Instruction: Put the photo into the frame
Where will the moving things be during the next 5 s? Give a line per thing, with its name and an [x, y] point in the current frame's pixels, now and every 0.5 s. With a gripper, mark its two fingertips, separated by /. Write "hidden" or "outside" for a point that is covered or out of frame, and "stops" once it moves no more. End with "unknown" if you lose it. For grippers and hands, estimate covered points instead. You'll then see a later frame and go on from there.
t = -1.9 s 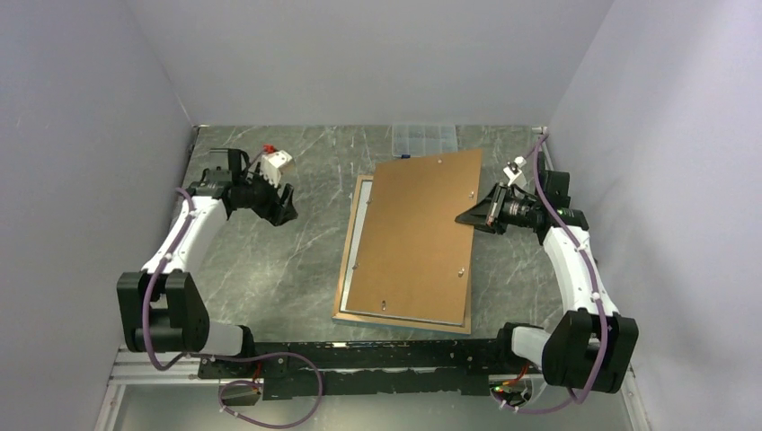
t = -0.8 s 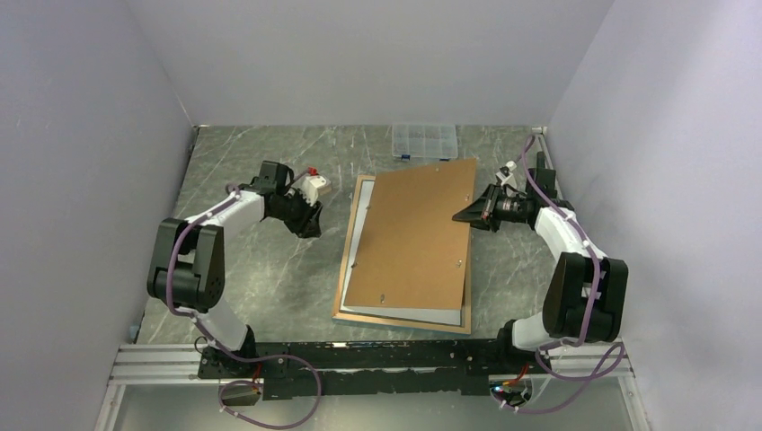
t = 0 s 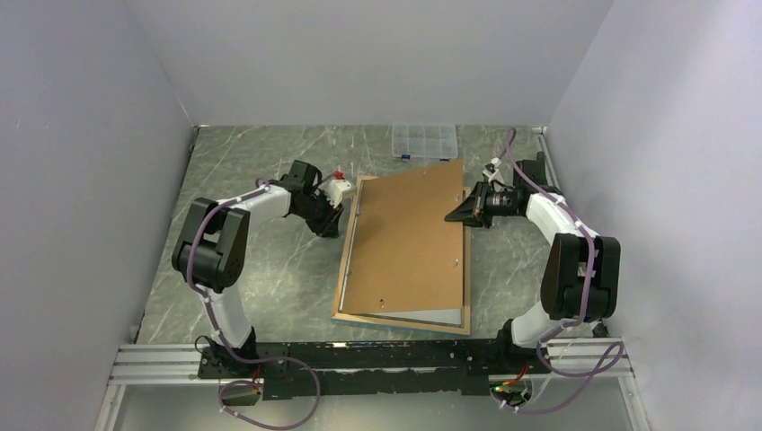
brown backing board: [407, 239] [405, 241] [402, 246] [403, 253] stops
robot's left gripper: [335, 232]/[338, 236] [338, 234]/[340, 237] [340, 238]/[340, 239] [337, 244]/[337, 244] [332, 245]/[332, 246] [329, 221]/[332, 224] [332, 241]/[333, 242] [333, 250]/[335, 250] [334, 255]/[335, 255] stops
robot's right gripper: [446, 219]/[447, 219] [445, 223]/[445, 224] [443, 233]/[445, 234] [435, 239]/[456, 253] [446, 230]/[475, 243] [404, 228]/[430, 231] [348, 263]/[353, 262] [337, 277]/[346, 274] [334, 281]/[343, 278] [332, 278]/[341, 275] [329, 277]/[341, 272]

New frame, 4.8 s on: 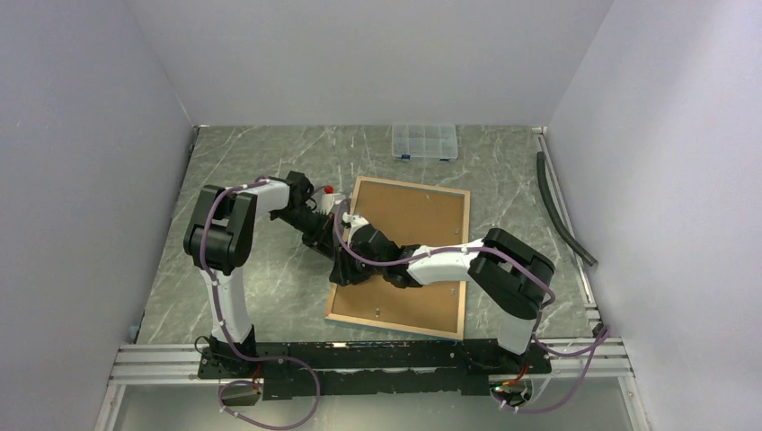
robot's left gripper: [337, 259]/[337, 259] [332, 243]/[334, 243] [332, 209]/[338, 210] [340, 225]/[343, 225] [342, 233]/[344, 232] [343, 233]/[345, 233] stops
robot's right gripper: [331, 277]/[341, 273] [324, 262]/[351, 249] [355, 231]/[383, 233] [343, 216]/[365, 223] [339, 212]/[356, 220] stops

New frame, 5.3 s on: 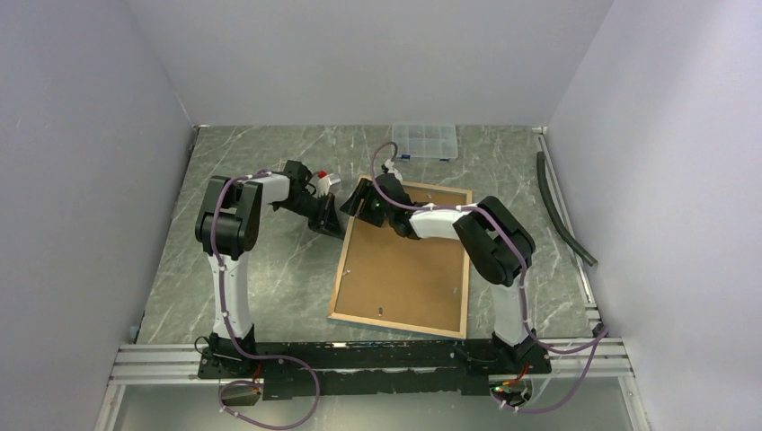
brown backing board: [407, 255] [407, 255] [407, 255] [396, 248] [351, 248] [335, 251] [329, 248] [329, 248] [370, 245] [387, 248] [387, 248]
wooden picture frame: [407, 255] [407, 255] [407, 255] [396, 248] [351, 248] [335, 251] [329, 248] [329, 248] [370, 245] [387, 248] [387, 248]
robot's left gripper: [345, 237]/[346, 237] [317, 220]/[324, 219] [322, 256]/[328, 261] [311, 275]/[313, 283] [305, 298]/[305, 303] [323, 276]/[323, 284] [266, 179]/[271, 183] [259, 211]/[262, 212] [283, 251]/[285, 254] [293, 257]/[297, 259] [303, 254]/[308, 253]
robot's right gripper: [342, 208]/[358, 215] [390, 180]/[417, 192] [462, 211]/[487, 231] [442, 200]/[464, 219] [351, 176]/[376, 187] [371, 168]/[398, 180] [402, 260]/[429, 275] [386, 260]/[409, 278] [424, 209]/[447, 229] [437, 207]/[464, 225] [334, 218]/[359, 219]

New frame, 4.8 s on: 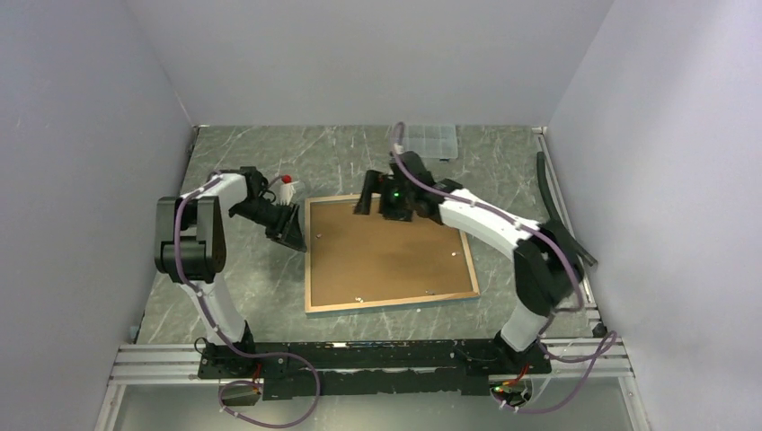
robot's right gripper: [357, 210]/[386, 216] [319, 223]/[341, 219] [306, 228]/[326, 220] [301, 233]/[320, 225] [302, 240]/[319, 231] [303, 244]/[320, 235] [302, 248]/[319, 239] [299, 252]/[315, 245] [308, 246]/[325, 240] [304, 243]/[321, 241] [300, 243]/[317, 242]

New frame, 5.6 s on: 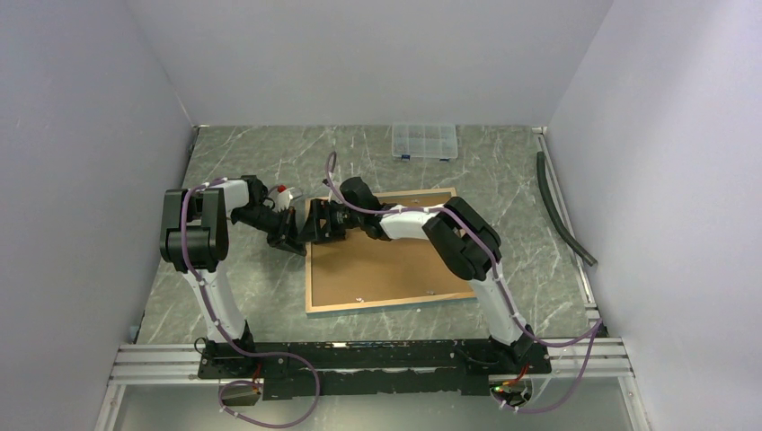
brown backing board: [387, 248] [387, 248] [387, 248] [387, 248] [387, 248] [387, 248] [387, 248] [376, 245] [355, 240] [337, 238] [328, 242]
wooden picture frame: [387, 248] [387, 248] [387, 248] [387, 248] [387, 248] [387, 248] [387, 248] [376, 245] [355, 240] [337, 238] [328, 242]
robot's left gripper: [307, 253]/[307, 253] [307, 253]/[307, 253] [301, 253]/[301, 253] [300, 278]/[300, 278] [301, 281]/[301, 281] [290, 295]/[290, 295] [286, 290]/[286, 290] [290, 281]/[290, 281] [289, 282]/[289, 282] [286, 312]/[285, 314] [292, 261]/[292, 266]
robot's right gripper: [297, 241]/[313, 242] [295, 241]/[311, 242] [327, 225]/[347, 228] [433, 220]/[460, 233] [434, 221]/[462, 233] [369, 201]/[396, 206] [357, 192]/[384, 196] [451, 196]/[477, 210] [415, 198]/[440, 211] [344, 172]/[369, 178] [379, 167]/[409, 173]

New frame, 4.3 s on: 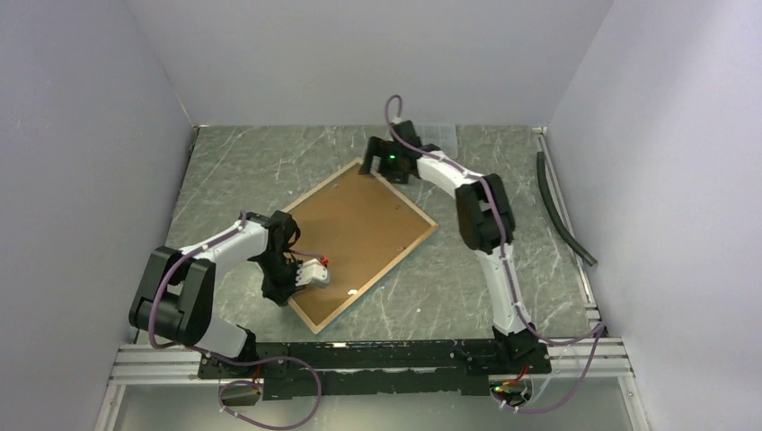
brown backing board: [341, 237] [331, 240] [327, 242] [350, 243] [373, 244] stops
wooden picture frame: [341, 237] [331, 240] [327, 242] [350, 243] [373, 244] stops
robot's left gripper: [284, 305]/[284, 305] [294, 290]/[293, 295] [256, 201]/[257, 202] [252, 239]/[252, 240] [299, 259]/[300, 259] [296, 238]/[300, 239] [303, 253]/[308, 252] [307, 256]/[309, 255] stops
robot's right gripper: [361, 173]/[387, 181] [365, 173]/[393, 178] [393, 233]/[421, 240] [381, 253]/[405, 265] [426, 228]/[448, 245] [374, 239]/[402, 246] [309, 252]/[338, 252] [298, 255]/[326, 257] [294, 255]/[320, 260] [291, 254]/[316, 260] [302, 253]/[327, 258]

